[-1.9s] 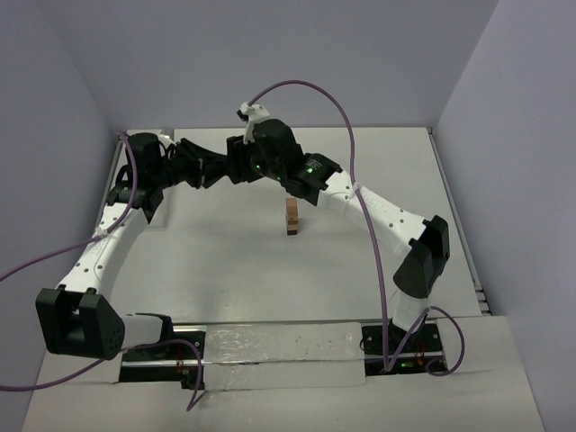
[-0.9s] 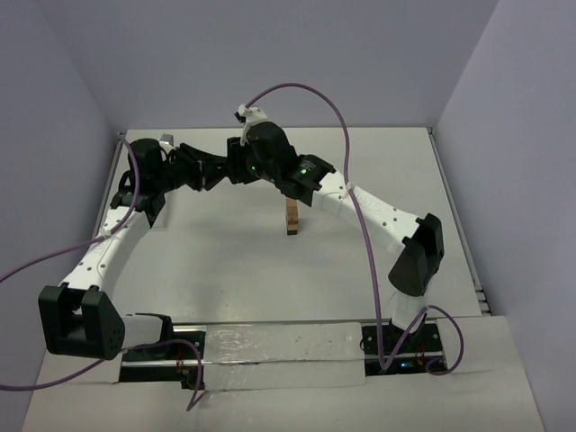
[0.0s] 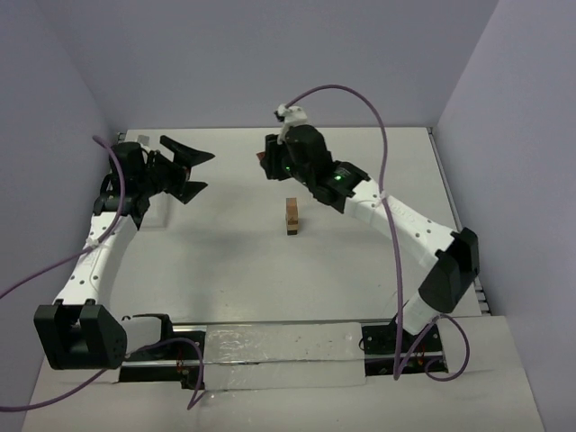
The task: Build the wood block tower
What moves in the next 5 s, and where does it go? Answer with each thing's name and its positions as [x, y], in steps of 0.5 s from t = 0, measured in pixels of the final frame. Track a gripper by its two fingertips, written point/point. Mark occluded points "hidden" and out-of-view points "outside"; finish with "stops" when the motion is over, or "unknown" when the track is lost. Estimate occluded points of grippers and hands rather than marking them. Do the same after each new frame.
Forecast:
reddish-brown wood block: [263, 158] hidden hidden hidden [335, 225] [335, 225] [335, 225] [335, 225] [335, 225] [336, 226] [341, 196]
robot's left gripper: [206, 182]/[212, 155] [173, 161]/[192, 143] [170, 167]/[192, 151] [174, 173]/[195, 156] [172, 170]/[195, 154] [166, 168]/[190, 153] [166, 169]/[190, 154] [162, 170]/[186, 154] stops
robot's right gripper: [263, 161]/[274, 158] [342, 192]/[352, 192] [336, 215]/[346, 215] [332, 223]/[345, 225] [322, 210]/[350, 211] [327, 220]/[350, 220] [328, 222]/[350, 222] [327, 219]/[346, 220] [327, 222]/[345, 223] [332, 224]/[341, 225] [337, 196]/[347, 196]

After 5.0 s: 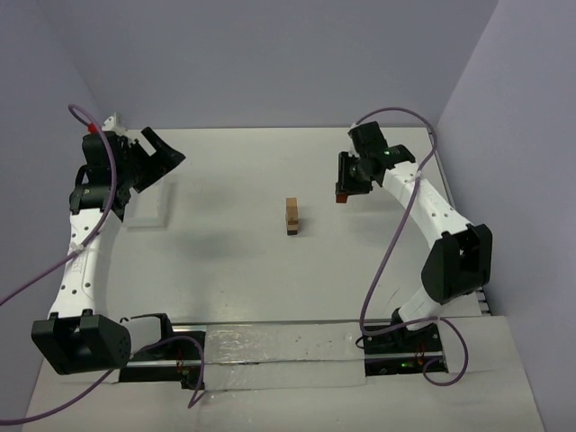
reddish-brown wood block: [341, 193] [310, 187] [294, 200] [289, 206] stops
robot's right gripper: [337, 193]/[348, 193] [310, 186]/[321, 186] [289, 200]/[301, 200] [284, 205]/[295, 204] stops

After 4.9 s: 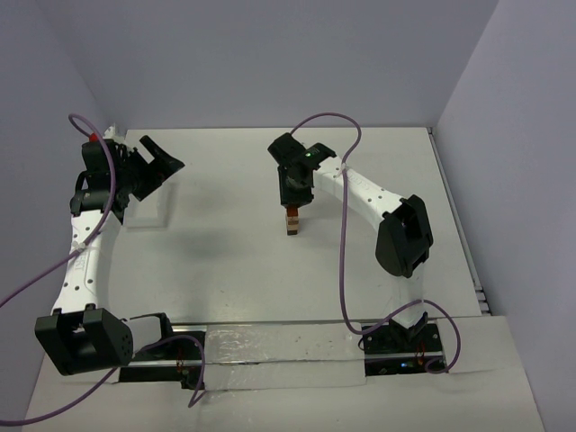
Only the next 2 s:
robot's left gripper: [161, 181]/[182, 163] [161, 182]/[182, 164] [161, 182]/[181, 164] [161, 182]/[182, 164] [165, 181]/[190, 174]
robot's right gripper: [288, 205]/[298, 205] [288, 205]/[298, 205] [286, 206]/[300, 205] [275, 205]/[305, 202] [321, 160]/[352, 162]

